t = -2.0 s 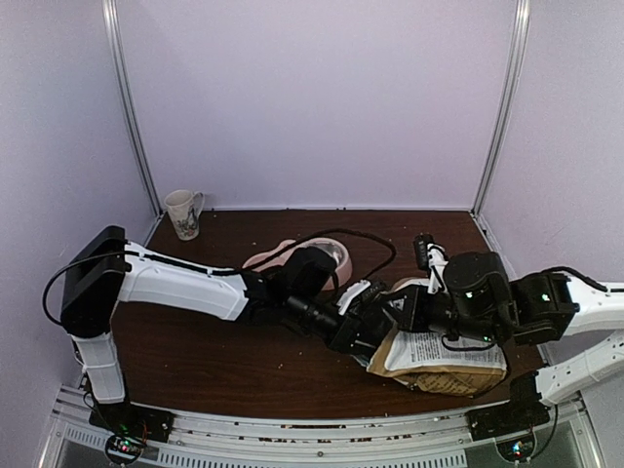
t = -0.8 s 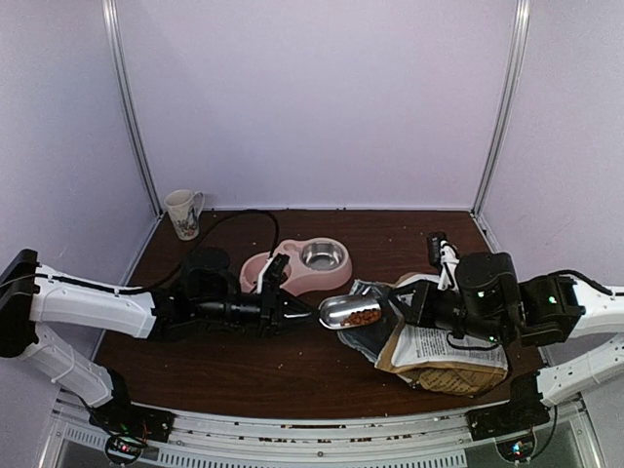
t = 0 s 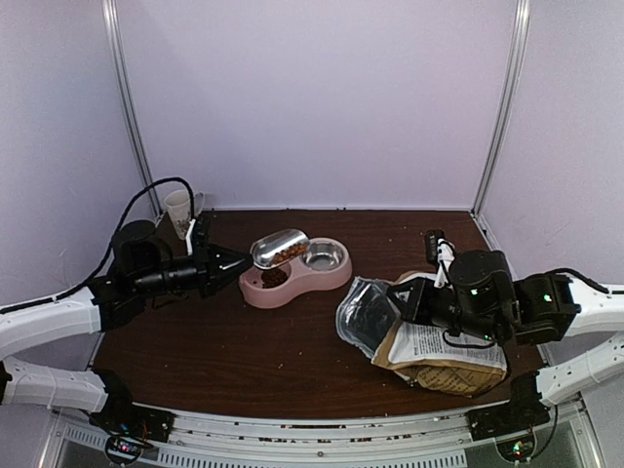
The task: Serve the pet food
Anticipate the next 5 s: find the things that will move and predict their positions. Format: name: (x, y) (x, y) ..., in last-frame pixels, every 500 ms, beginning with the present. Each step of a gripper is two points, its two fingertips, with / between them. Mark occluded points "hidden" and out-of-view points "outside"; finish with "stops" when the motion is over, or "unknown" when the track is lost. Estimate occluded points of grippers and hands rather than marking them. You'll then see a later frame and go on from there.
metal scoop: (276, 251) (242, 252) (243, 265) (243, 259) (236, 256) (231, 255) (228, 279) (236, 309) (243, 330) hidden hidden
brown and white pet food bag: (428, 338) (427, 338) (426, 337) (426, 337) (426, 337) (413, 338) (365, 339) (348, 337) stops
robot's left gripper: (251, 262)/(251, 259) (222, 266)/(224, 263) (226, 270)/(228, 268) (226, 260)/(229, 258) (222, 258)/(225, 258) (213, 247)/(216, 247) (211, 287)/(213, 288) (210, 309)/(212, 309) (223, 331)/(225, 331) (242, 336)/(245, 336) (296, 334)/(299, 334)
robot's right gripper: (390, 291)/(391, 291) (387, 291)/(388, 291) (386, 291)/(387, 291) (386, 291)/(388, 291) (387, 291)/(388, 291) (372, 292)/(373, 292) (310, 281)/(320, 281) (375, 266)/(406, 270) (412, 305)/(441, 315) (409, 313)/(435, 325) (405, 328)/(418, 334)

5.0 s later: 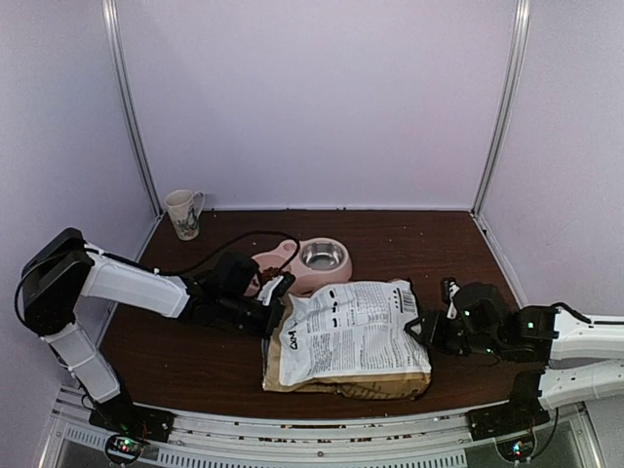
metal scoop: hidden hidden hidden hidden hidden hidden hidden (333, 311) (326, 307) (307, 290) (278, 264)
brown and white pet food bag: (348, 341) (362, 341) (368, 340) (369, 342) (367, 344) (367, 346) (367, 346) (380, 339) (391, 333) stops
robot's left gripper: (300, 334)/(303, 334) (342, 335)/(345, 335) (357, 327)/(359, 326) (344, 320)/(346, 319) (333, 316)/(334, 315) (328, 317)/(330, 316) (324, 315)/(326, 314) (309, 317)/(310, 316) (297, 310)/(298, 308) (281, 304)/(280, 301) (250, 278)/(249, 274)
robot's right gripper: (405, 329)/(418, 335) (408, 333)/(420, 339) (413, 333)/(425, 339) (424, 302)/(445, 313) (339, 290)/(370, 290) (298, 311)/(328, 303) (319, 308)/(326, 306) (365, 286)/(367, 286) (390, 279)/(391, 279) (394, 277)/(396, 277) (395, 277)/(396, 277)

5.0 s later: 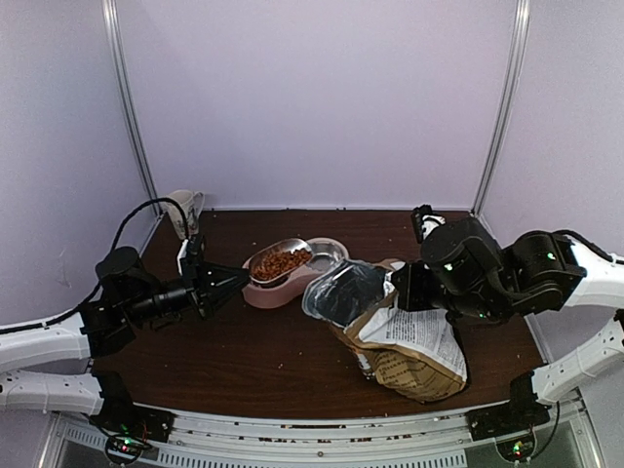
metal scoop: (276, 262) (256, 259) (245, 267) (244, 262) (242, 256) (240, 248) (244, 238) (252, 223) (280, 311) (293, 339) hidden
brown and white pet food bag: (392, 331) (393, 330) (395, 330) (394, 329) (393, 329) (393, 329) (392, 329) (389, 330) (382, 343) (370, 348) (361, 349)
robot's left gripper: (248, 276)/(247, 272) (234, 267)/(234, 263) (229, 276)/(230, 272) (232, 268)/(234, 265) (227, 261)/(230, 258) (223, 255)/(226, 253) (232, 245)/(236, 246) (229, 229)/(232, 230) (257, 312)/(260, 312) (282, 346)/(285, 346) (291, 348)/(294, 348)
robot's right gripper: (395, 277)/(396, 277) (398, 275)/(399, 275) (397, 275)/(399, 275) (393, 275)/(395, 275) (392, 275)/(394, 275) (391, 276)/(392, 276) (389, 276)/(390, 276) (381, 278)/(382, 278) (347, 297)/(349, 297) (315, 316)/(328, 312) (390, 295)/(422, 297)

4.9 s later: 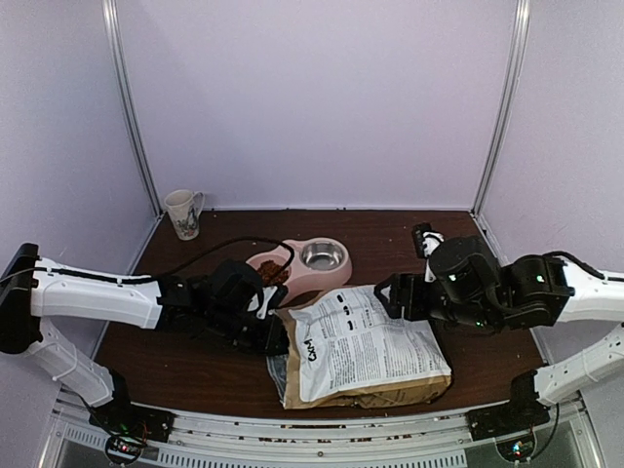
metal scoop: hidden hidden hidden hidden hidden hidden hidden hidden (350, 299) (335, 286) (318, 263)
brown and white pet food bag: (361, 349) (361, 349) (371, 346) (380, 342) (385, 339) (386, 339) (386, 340) (390, 340) (404, 334) (412, 329) (412, 329)
robot's left gripper: (291, 349)/(294, 349) (293, 347)/(297, 347) (340, 340)/(343, 340) (362, 330)/(365, 329) (369, 310)/(371, 309) (362, 310)/(364, 309) (358, 311)/(361, 309) (350, 308)/(353, 307) (324, 300)/(325, 299) (309, 299)/(310, 297) (279, 269)/(280, 266)
robot's right gripper: (376, 291)/(408, 290) (428, 326)/(444, 329) (425, 337)/(426, 337) (430, 336)/(431, 336) (431, 303)/(453, 310) (372, 278)/(398, 279) (339, 293)/(363, 287) (354, 295)/(363, 293) (397, 276)/(398, 276) (412, 274)/(413, 274) (414, 275)/(415, 275)

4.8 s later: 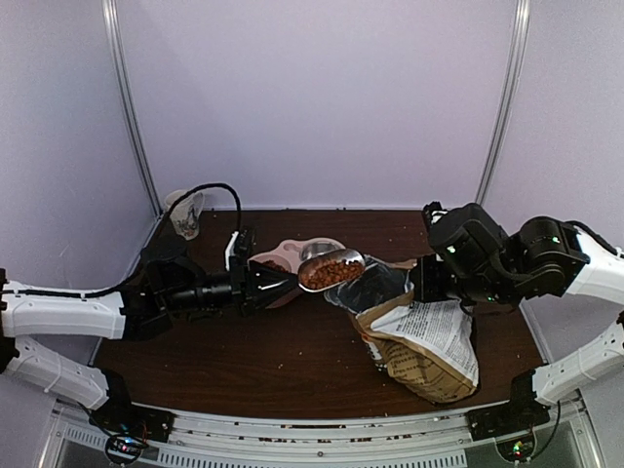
metal scoop: (327, 271) (305, 250) (293, 235) (302, 238) (300, 238) (302, 235) (303, 245) (305, 283) (313, 307) (315, 323) (309, 319)
robot's left gripper: (296, 281)/(296, 279) (265, 247)/(265, 243) (272, 242)/(274, 239) (284, 243)/(287, 241) (287, 240)/(290, 239) (284, 230)/(288, 230) (286, 240)/(290, 241) (285, 294)/(289, 294) (299, 309)/(302, 308) (282, 318)/(307, 316) (261, 285)/(289, 283)
robot's right gripper: (413, 274)/(414, 274) (413, 275)/(415, 275) (411, 275)/(412, 275) (404, 276)/(405, 275) (397, 277)/(398, 277) (395, 277)/(396, 277) (397, 277)/(398, 277) (403, 277)/(405, 277) (398, 278)/(399, 279) (393, 279)/(395, 279) (391, 280)/(393, 280)

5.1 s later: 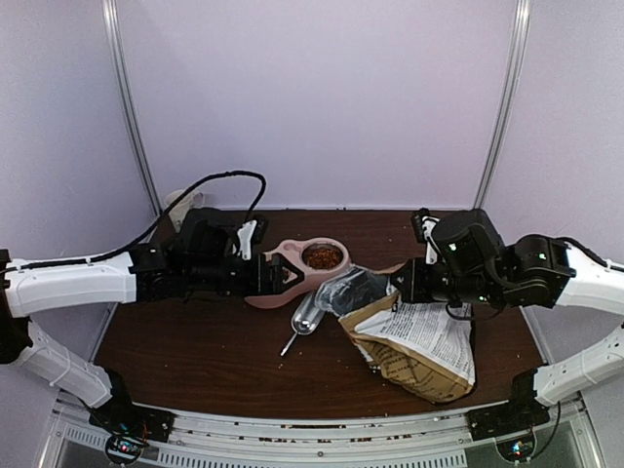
metal scoop: (306, 316) (292, 319) (311, 325) (310, 318) (304, 320) hidden hidden hidden hidden hidden hidden
brown and white pet food bag: (406, 331) (408, 331) (407, 329) (388, 319) (342, 314) (340, 322) (338, 330) (332, 333) (315, 341) (319, 341) (321, 341)
robot's left gripper: (276, 281)/(303, 278) (324, 305)/(337, 302) (340, 302)/(340, 302) (341, 280)/(342, 280) (340, 275)/(341, 275) (328, 275)/(328, 276) (322, 280)/(322, 281) (317, 281)/(317, 282) (324, 275)/(324, 275) (320, 243)/(318, 265) (290, 215)/(296, 242)
robot's right gripper: (392, 279)/(393, 279) (395, 280)/(396, 280) (439, 273)/(467, 282) (419, 343)/(440, 348) (325, 360)/(348, 357) (370, 260)/(388, 249) (382, 292)/(398, 282) (366, 297)/(371, 292) (373, 358)/(372, 351) (399, 320)/(402, 285) (371, 334)/(377, 286)

